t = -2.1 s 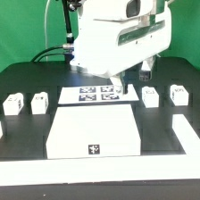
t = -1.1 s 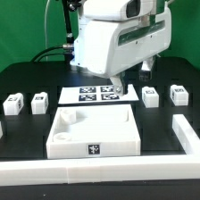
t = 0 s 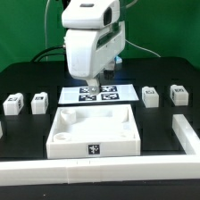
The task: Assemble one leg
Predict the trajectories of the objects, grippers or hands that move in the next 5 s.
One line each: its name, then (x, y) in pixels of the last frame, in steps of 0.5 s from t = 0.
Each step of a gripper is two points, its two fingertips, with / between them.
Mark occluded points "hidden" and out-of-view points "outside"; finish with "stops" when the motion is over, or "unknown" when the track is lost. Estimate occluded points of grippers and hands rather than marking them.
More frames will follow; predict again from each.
white square tabletop: (94, 131) (94, 131) (94, 131) (94, 131) (92, 131) (89, 130) (89, 130) (89, 130) (92, 129) (92, 129) (100, 129)
gripper: (96, 93)/(107, 80) (90, 96)/(96, 83) (87, 97)/(90, 84) (91, 101)/(92, 87) (101, 107)/(101, 94) (102, 105)/(104, 92) (100, 110)/(107, 95) (105, 120)/(111, 104) (106, 114)/(108, 109) (107, 112)/(108, 111) (107, 112)/(108, 111)

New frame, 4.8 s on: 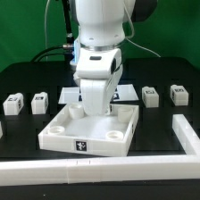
white square tabletop: (92, 129) (112, 130) (125, 132) (135, 134) (138, 137) (139, 138) stops
gripper: (107, 112)/(108, 111) (120, 114)/(120, 112) (126, 114)/(126, 113) (137, 118)/(137, 116) (138, 120)/(137, 119) (141, 125)/(137, 114) (146, 125)/(141, 109) (141, 107)/(138, 94) (138, 108)/(141, 95) (131, 102)/(152, 93) (148, 96)/(174, 91)

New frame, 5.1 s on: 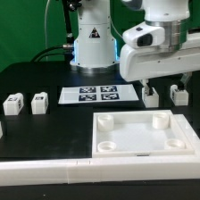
white table leg with markers: (179, 95) (179, 95) (179, 95) (179, 95) (180, 95) (180, 95) (180, 95) (179, 95) (176, 92) (167, 76) (163, 65)
gripper: (153, 95)/(180, 90) (171, 91)/(197, 86) (166, 89)/(191, 85) (157, 88)/(182, 87) (163, 87)/(187, 87) (166, 89)/(190, 88) (169, 94)/(193, 92) (173, 95)/(187, 94) (171, 92)/(182, 92) (161, 74)/(173, 73) (157, 67)/(169, 66)

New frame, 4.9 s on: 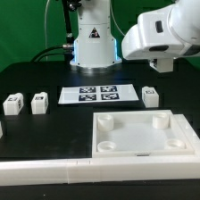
white table leg with markers: (161, 63) (167, 69) (172, 79) (173, 87) (177, 93) (182, 102) (179, 106) (176, 113) (177, 116) (177, 119) (177, 121)
gripper: (155, 62)/(167, 61) (161, 72)/(174, 71) (164, 81)/(178, 79) (160, 85)/(175, 83) (164, 90)/(179, 88) (171, 102)/(187, 99) (167, 106)/(182, 104) (164, 112)/(180, 110) (164, 115)/(180, 112) (167, 116)/(182, 114) (165, 119)/(180, 117)

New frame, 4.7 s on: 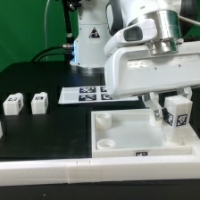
gripper: (166, 119)/(180, 116) (165, 119)/(180, 117) (158, 120)/(189, 115) (158, 120)/(191, 114) (163, 120)/(196, 113) (163, 119)/(196, 108) (164, 122)/(197, 111) (169, 119)/(184, 114) (168, 119)/(184, 115) (166, 117)/(185, 117) (166, 115)/(182, 120)

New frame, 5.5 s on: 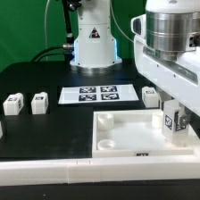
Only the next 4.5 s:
white table leg with markers: (177, 123) (177, 123) (177, 123) (177, 123) (177, 123) (179, 123) (179, 123) (177, 124) (177, 127) (178, 127)
gripper: (169, 113)/(179, 122) (164, 110)/(188, 125) (161, 115)/outside (160, 120)/outside (164, 121)/(195, 116) (170, 120)/(188, 117) (170, 117)/(189, 118) (169, 119)/(186, 124) (174, 118)/(186, 125) (168, 116)/(195, 129)

